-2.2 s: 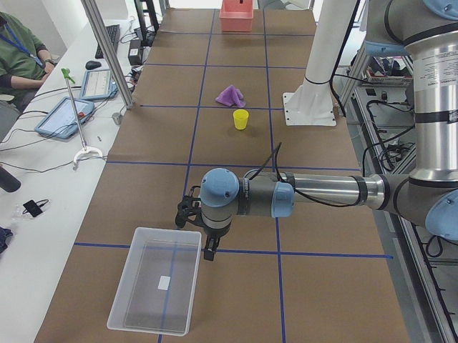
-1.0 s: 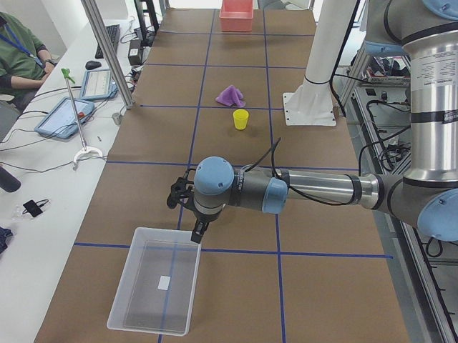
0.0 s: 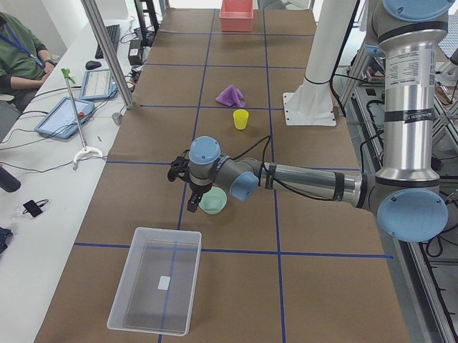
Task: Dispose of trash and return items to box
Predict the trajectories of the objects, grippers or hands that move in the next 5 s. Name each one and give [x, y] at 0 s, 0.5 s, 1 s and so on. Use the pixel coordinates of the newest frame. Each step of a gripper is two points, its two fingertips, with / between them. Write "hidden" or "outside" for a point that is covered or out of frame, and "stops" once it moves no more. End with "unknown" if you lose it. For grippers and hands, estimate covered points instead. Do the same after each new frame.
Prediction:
light green bowl: [213, 201] [213, 201] [212, 199] [211, 195] [207, 189] [193, 197] [181, 212] [172, 234] [162, 257] [166, 260] [166, 260]
robot's left gripper: [193, 209]/[204, 189] [192, 217]/[202, 199] [195, 217]/[204, 202] [203, 206]/[203, 205] [198, 197]/[199, 197] [188, 203]/[188, 202] [163, 226]/[164, 225] [140, 264]/[141, 263] [152, 269]/[152, 268] [157, 272]/[160, 267] [142, 259]/[158, 238]

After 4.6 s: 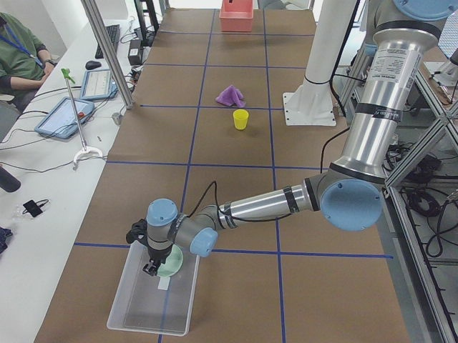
yellow cup: [240, 119] [240, 119] [240, 119] [240, 119] [240, 119] [240, 119] [239, 119] [229, 123] [215, 129] [200, 140] [179, 187]
robot's left gripper: [155, 273]/[161, 265] [142, 250]/[158, 229] [166, 187]/[173, 166] [202, 143]/[206, 126] [227, 128]/[229, 113] [237, 126]/[238, 112] [237, 126]/[238, 120] [238, 120]/[238, 119] [230, 116]/[230, 116] [196, 141]/[196, 141] [159, 192]/[159, 192]

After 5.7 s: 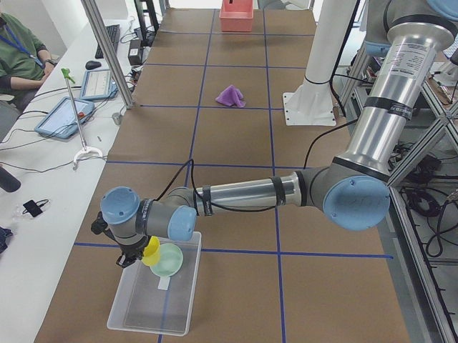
yellow cup: [150, 251] [161, 256] [162, 260] stops
crumpled purple cloth: [230, 96] [230, 96] [230, 96] [230, 96] [230, 96] [230, 96] [230, 96] [230, 96] [230, 96] [227, 77] [223, 49]
robot's left gripper: [140, 257]/[140, 257] [153, 260]/[154, 259] [148, 263]/[159, 247] [144, 225]/[159, 203] [168, 222]/[181, 199] [208, 250]/[217, 224] [213, 254]/[220, 228] [215, 255]/[221, 229] stops
robot's right gripper: [232, 4]/outside [231, 4]/outside [231, 4]/outside [230, 6]/[230, 0] [228, 25]/[229, 21] [229, 48]/[230, 41] [233, 74]/[235, 66] [231, 89]/[234, 80] [230, 93]/[231, 91] [229, 75]/[229, 75] [222, 38]/[222, 38]

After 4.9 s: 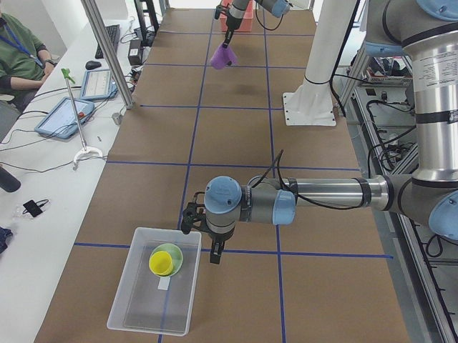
crumpled purple cloth: [223, 57] [224, 28] [227, 15] [232, 13] [237, 11] [238, 13] stops
robot's right gripper: [225, 48]/[225, 48] [223, 16]/[223, 15] outside outside [236, 3]/[235, 3] [238, 7]/[238, 6] [229, 5]/[227, 0] [226, 4]/outside [232, 1]/outside [230, 2]/outside [229, 2]/outside

